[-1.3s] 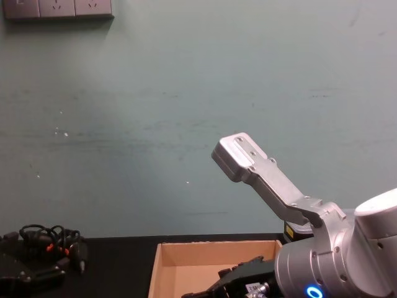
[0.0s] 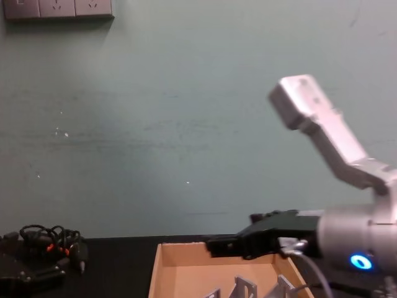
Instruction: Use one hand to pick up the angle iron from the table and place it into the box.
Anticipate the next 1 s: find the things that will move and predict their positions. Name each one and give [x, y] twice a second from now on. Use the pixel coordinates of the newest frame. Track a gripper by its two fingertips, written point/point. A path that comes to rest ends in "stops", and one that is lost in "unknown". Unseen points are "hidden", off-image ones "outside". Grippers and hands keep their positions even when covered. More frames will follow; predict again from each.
right gripper: [208, 247]/[251, 220] [294, 255]/[335, 233] [326, 269]/[374, 247]

